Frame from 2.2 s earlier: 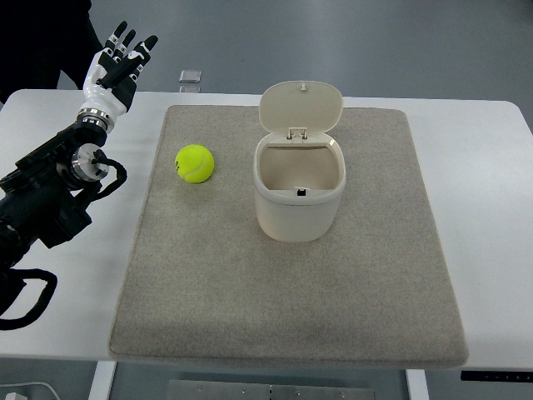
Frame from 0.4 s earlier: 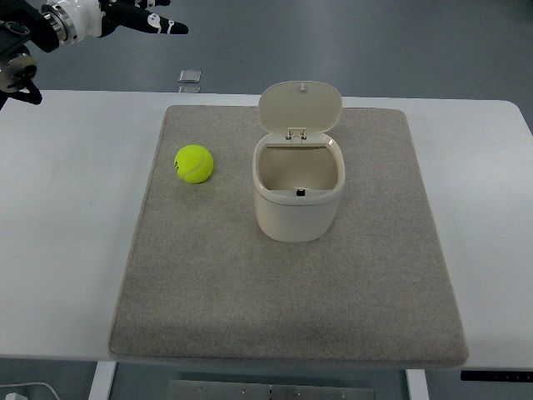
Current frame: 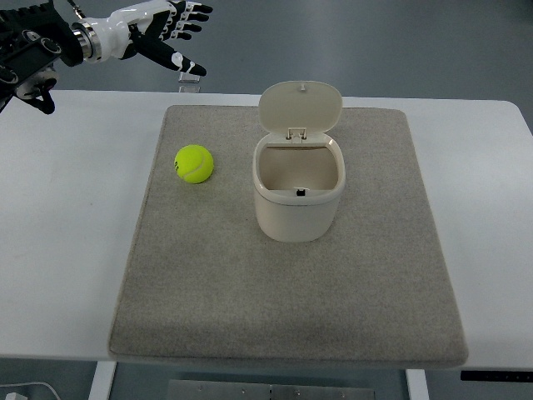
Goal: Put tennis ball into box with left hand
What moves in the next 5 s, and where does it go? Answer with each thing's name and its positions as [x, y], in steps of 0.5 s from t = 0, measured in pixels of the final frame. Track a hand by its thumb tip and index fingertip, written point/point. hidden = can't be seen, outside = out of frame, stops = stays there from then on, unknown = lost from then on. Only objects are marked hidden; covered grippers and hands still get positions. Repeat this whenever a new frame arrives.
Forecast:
black and white robot hand: [205, 72]/[212, 9] [216, 152]/[235, 100] [201, 172]/[228, 120] [197, 179]/[229, 127] [194, 182]/[235, 133] [189, 182]/[236, 137] [184, 184]/[227, 132] [173, 181]/[213, 131] [173, 182]/[211, 133] [180, 185]/[216, 138] [187, 188]/[222, 141]

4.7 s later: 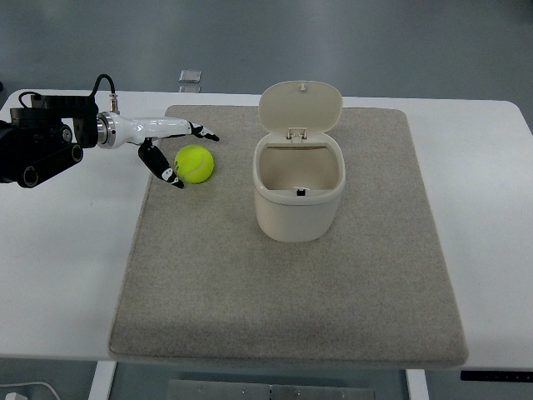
yellow tennis ball: [194, 164] [195, 164] [197, 164] [197, 161] [187, 10] hidden hidden [434, 17] [401, 77] [368, 136] [342, 141]
black and white robot hand: [182, 187]/[218, 139] [190, 188]/[225, 142] [197, 190]/[231, 145] [202, 183]/[219, 162] [209, 20]/[206, 2] outside outside [455, 32]/[473, 16] [419, 97]/[438, 78] [382, 163]/[403, 141] [355, 167]/[375, 146]

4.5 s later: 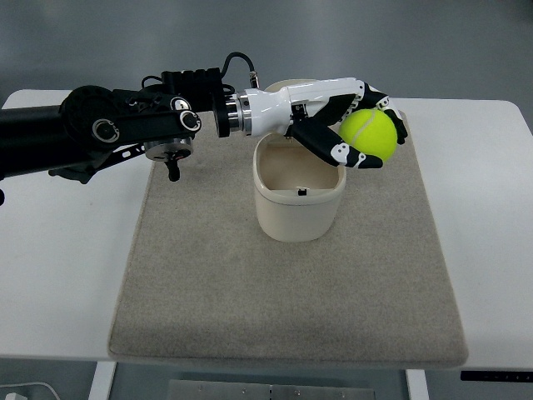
yellow tennis ball: [367, 137] [342, 141] [316, 146] [300, 149] [298, 148] [294, 164] [287, 181] stops
black and white robot hand: [381, 163]/[402, 142] [355, 167]/[375, 146] [328, 172]/[348, 151] [312, 174]/[331, 154] [310, 173]/[329, 152] [311, 176]/[340, 139] [337, 121]/[378, 55] [242, 0]/[226, 0] [168, 0]/[130, 0] [136, 18]/[109, 5] [128, 22]/[104, 7]

